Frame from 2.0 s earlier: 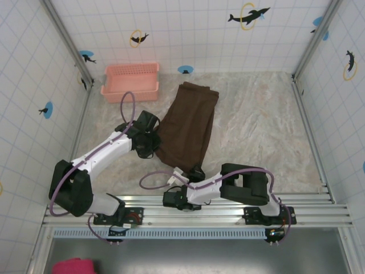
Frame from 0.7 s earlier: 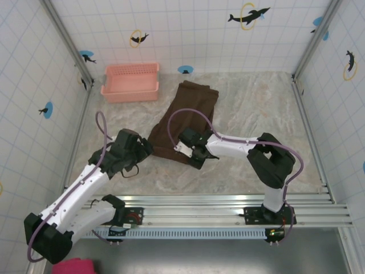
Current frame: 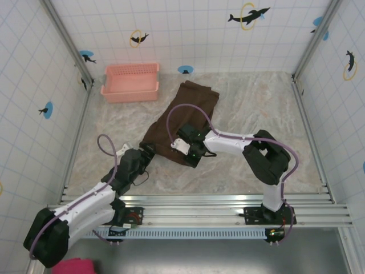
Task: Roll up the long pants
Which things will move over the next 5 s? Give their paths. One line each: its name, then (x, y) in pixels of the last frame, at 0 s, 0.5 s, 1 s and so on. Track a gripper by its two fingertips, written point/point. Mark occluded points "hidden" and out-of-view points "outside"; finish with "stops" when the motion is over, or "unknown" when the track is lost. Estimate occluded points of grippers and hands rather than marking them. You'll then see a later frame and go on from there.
brown long pants: (184, 123) (184, 123) (186, 123) (188, 123) stops
robot's left gripper: (146, 157)/(153, 144) (144, 158)/(151, 144) (152, 150)/(156, 139) (156, 146)/(156, 146) (159, 150)/(159, 149) (161, 149)/(162, 148) (161, 149)/(161, 148) (159, 149)/(160, 149) (158, 150)/(159, 149) (158, 150)/(159, 149) (143, 135)/(162, 126)
robot's right gripper: (189, 163)/(189, 162) (188, 163)/(188, 162) (188, 162)/(189, 162) (189, 162)/(189, 161) (196, 159)/(201, 151) (195, 156)/(201, 145) (188, 167)/(195, 149) (187, 168)/(192, 154) (192, 162)/(197, 150) (195, 158)/(196, 157) (197, 161)/(198, 160)

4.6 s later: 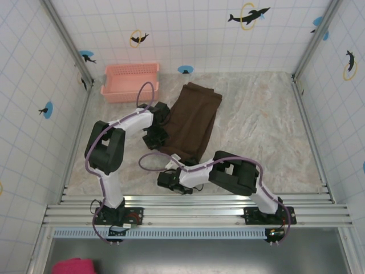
brown long pants: (190, 122) (190, 121) (189, 119) (189, 120) (188, 120) (189, 120) (194, 120) (201, 121) (203, 122) stops
robot's left gripper: (158, 149)/(159, 149) (141, 132)/(160, 123) (143, 155)/(157, 142) (151, 152)/(158, 138) (155, 144)/(161, 132) (161, 142)/(161, 142) (165, 139)/(166, 138) (173, 147)/(175, 146) (174, 147)/(175, 146) (173, 148)/(175, 147) (172, 150)/(174, 149)
robot's right gripper: (195, 158)/(196, 157) (197, 161)/(198, 160) (194, 158)/(195, 157) (191, 159)/(192, 158) (191, 159)/(191, 158) (190, 159)/(190, 158) (198, 169)/(208, 152) (200, 165)/(212, 147) (195, 165)/(201, 147) (198, 160)/(203, 147) (205, 157)/(205, 157)

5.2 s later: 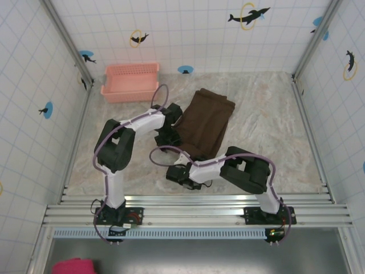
brown long pants: (203, 124) (201, 122) (198, 121) (196, 119) (196, 119) (196, 119) (194, 119) (191, 120) (188, 120) (184, 124) (183, 128)
robot's left gripper: (167, 152)/(175, 148) (147, 141)/(165, 132) (164, 141)/(171, 129) (160, 135)/(166, 123) (163, 136)/(172, 123) (158, 139)/(170, 127) (164, 139)/(165, 138) (157, 144)/(159, 142) (157, 143)/(159, 142) (155, 146)/(157, 146) (154, 148)/(156, 147)
robot's right gripper: (204, 159)/(204, 157) (195, 156)/(196, 154) (188, 155)/(189, 154) (187, 155)/(188, 154) (187, 156)/(188, 154) (187, 155)/(188, 154) (187, 156)/(187, 154) (185, 165)/(192, 153) (184, 164)/(194, 145) (185, 163)/(191, 144) (187, 157)/(187, 155)

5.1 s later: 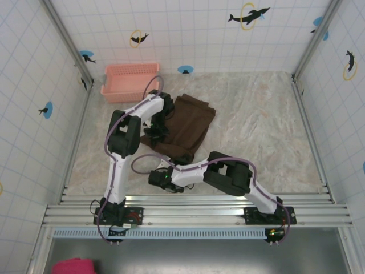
brown long pants: (183, 128) (184, 123) (183, 124) (183, 124) (188, 124) (192, 124) (194, 127) (190, 132) (191, 132) (190, 127) (184, 127)
robot's left gripper: (154, 148)/(156, 148) (139, 138)/(159, 131) (145, 152)/(158, 140) (156, 141)/(162, 128) (164, 137)/(165, 134) (167, 137)/(169, 135) (168, 144)/(170, 143) (165, 149)/(167, 148) (155, 154)/(172, 146) (154, 143)/(167, 131) (161, 144)/(170, 130)
robot's right gripper: (187, 157)/(187, 156) (188, 156)/(189, 154) (188, 156)/(189, 154) (187, 157)/(188, 155) (187, 157)/(188, 155) (190, 159)/(201, 141) (182, 168)/(190, 149) (188, 163)/(192, 151) (193, 161)/(194, 158) (190, 155)/(191, 152) (183, 156)/(185, 153)

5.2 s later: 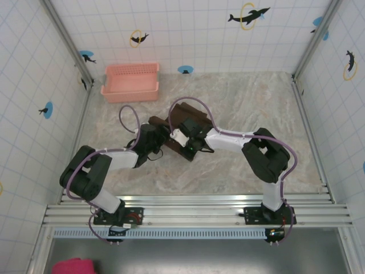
brown long pants: (185, 127) (189, 130) (189, 134) (188, 135) (184, 136) (182, 138) (179, 140) (176, 135) (178, 135) (181, 134) (182, 135)
robot's left gripper: (161, 141)/(170, 128) (172, 133)/(174, 131) (168, 137)/(171, 136) (166, 144)/(169, 143) (163, 149)/(167, 147) (162, 151)/(168, 148) (142, 151)/(158, 139) (149, 156)/(159, 142) (159, 142)/(167, 129) (167, 134)/(170, 132) (167, 141)/(170, 139)
robot's right gripper: (183, 156)/(185, 154) (180, 160)/(185, 153) (183, 165)/(194, 147) (173, 168)/(182, 150) (183, 162)/(190, 146) (186, 159)/(188, 156) (186, 158)/(189, 154) (183, 155)/(186, 152) (182, 155)/(185, 152) (180, 161)/(192, 148) (181, 165)/(193, 146)

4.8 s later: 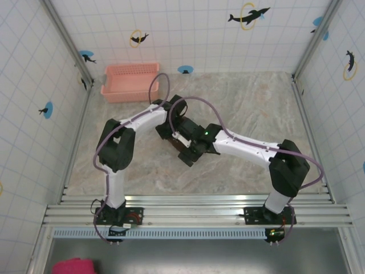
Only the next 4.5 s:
brown long pants: (182, 134) (181, 137) (179, 139) (178, 139) (176, 138) (173, 137) (173, 136) (175, 134) (181, 130) (194, 128)
robot's left gripper: (168, 137)/(171, 135) (166, 142)/(169, 140) (162, 147)/(166, 145) (162, 147)/(166, 145) (146, 145)/(163, 134) (140, 149)/(155, 136) (156, 143)/(166, 131) (165, 142)/(173, 129) (172, 131)/(177, 123) (189, 126)/(192, 124)
robot's right gripper: (185, 159)/(197, 143) (188, 164)/(196, 146) (193, 157)/(198, 141) (194, 152)/(195, 149) (192, 154)/(195, 149) (191, 153)/(195, 149) (190, 154)/(194, 149) (187, 154)/(191, 150) (186, 152)/(189, 149) (193, 142)/(207, 132)

